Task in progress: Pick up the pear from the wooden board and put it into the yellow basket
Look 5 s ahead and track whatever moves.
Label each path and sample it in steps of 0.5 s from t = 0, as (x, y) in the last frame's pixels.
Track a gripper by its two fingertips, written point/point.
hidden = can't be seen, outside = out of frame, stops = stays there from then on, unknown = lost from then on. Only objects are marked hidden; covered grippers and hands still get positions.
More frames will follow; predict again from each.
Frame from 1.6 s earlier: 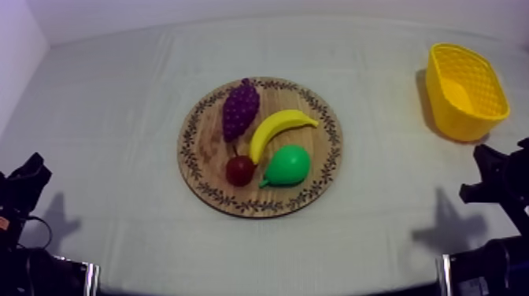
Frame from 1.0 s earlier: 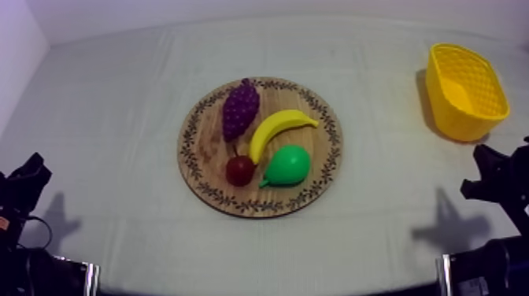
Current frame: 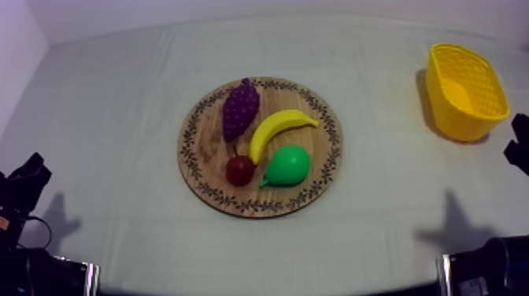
robot's right gripper: (518, 114)/(519, 114) (522, 67)/(523, 67) (475, 60)/(476, 60) (423, 93)/(423, 93) (369, 117)/(369, 116) (333, 133)/(333, 132) (330, 144)/(333, 118) (324, 157)/(330, 113) (306, 175)/(315, 120) (292, 172)/(304, 124) (281, 173)/(293, 130)

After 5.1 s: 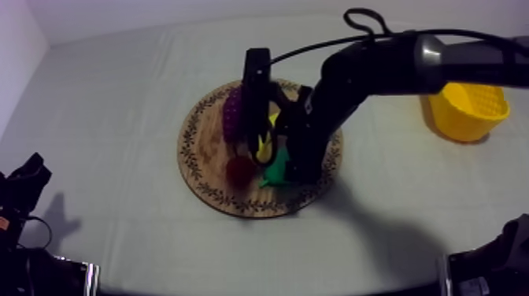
green toy pear: (288, 166) (286, 163) (301, 135) (320, 100) (338, 66) (427, 25) (485, 35) (476, 69) (457, 89) (452, 94) (452, 94)
robot's right gripper: (281, 175)/(292, 133) (284, 179)/(294, 139) (283, 175)/(292, 141) (287, 166)/(296, 136) (318, 106)/(337, 79) (416, 29)/(445, 23) (479, 47)/(505, 50) (465, 58)/(495, 62) (463, 57)/(495, 61) (481, 62)/(492, 64) (505, 85)/(509, 86)

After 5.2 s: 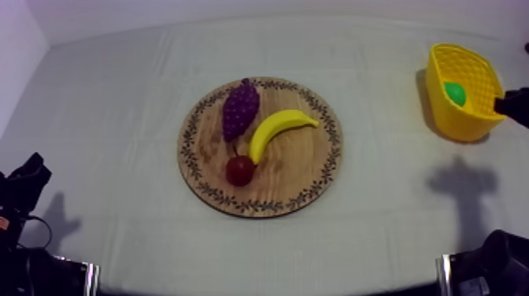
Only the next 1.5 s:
robot's right gripper: (508, 96)/(509, 96) (494, 131)/(495, 131) (488, 147)/(489, 148) (476, 149)/(489, 151)

